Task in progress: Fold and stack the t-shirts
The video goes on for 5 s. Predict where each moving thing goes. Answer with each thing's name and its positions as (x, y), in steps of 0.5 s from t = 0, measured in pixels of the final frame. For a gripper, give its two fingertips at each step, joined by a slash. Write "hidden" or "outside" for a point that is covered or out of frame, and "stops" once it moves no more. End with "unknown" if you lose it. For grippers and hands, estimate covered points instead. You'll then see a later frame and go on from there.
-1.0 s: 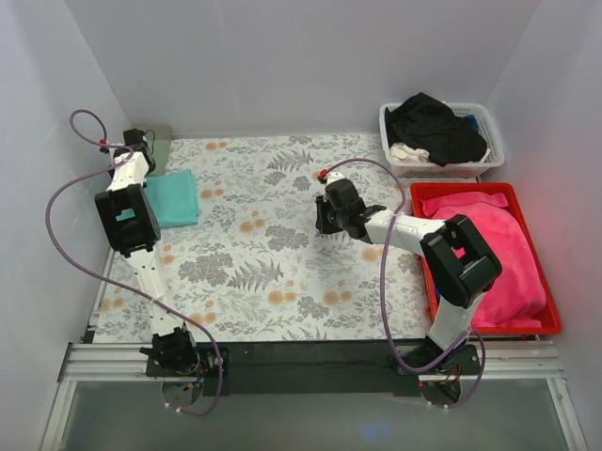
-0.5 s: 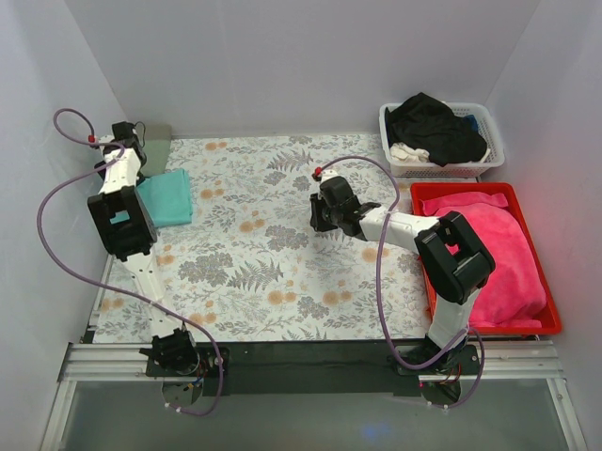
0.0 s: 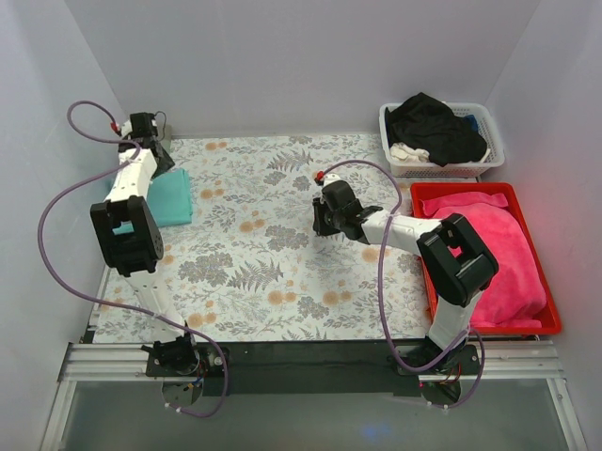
folded teal t-shirt: (150, 201) (150, 201) (151, 210) (151, 219) (151, 219) (149, 218) (148, 213) (148, 207) stops
robot's left gripper: (150, 180)/(163, 171) (175, 214)/(186, 205) (177, 222)/(187, 213) (176, 231)/(186, 221) (164, 223)/(173, 210) (149, 237)/(156, 223) (147, 227)/(154, 214) (148, 220)/(156, 206) (164, 175)/(181, 158) (201, 197)/(227, 181) (211, 224)/(238, 211)
robot's right gripper: (314, 227)/(317, 226) (317, 229)/(320, 228) (320, 230)/(323, 230) (322, 234)/(325, 233) (322, 234)/(324, 233) (321, 237)/(324, 236) (317, 235)/(320, 234) (317, 236)/(319, 236) (319, 235)/(322, 234) (343, 222)/(348, 221) (361, 223)/(368, 221)

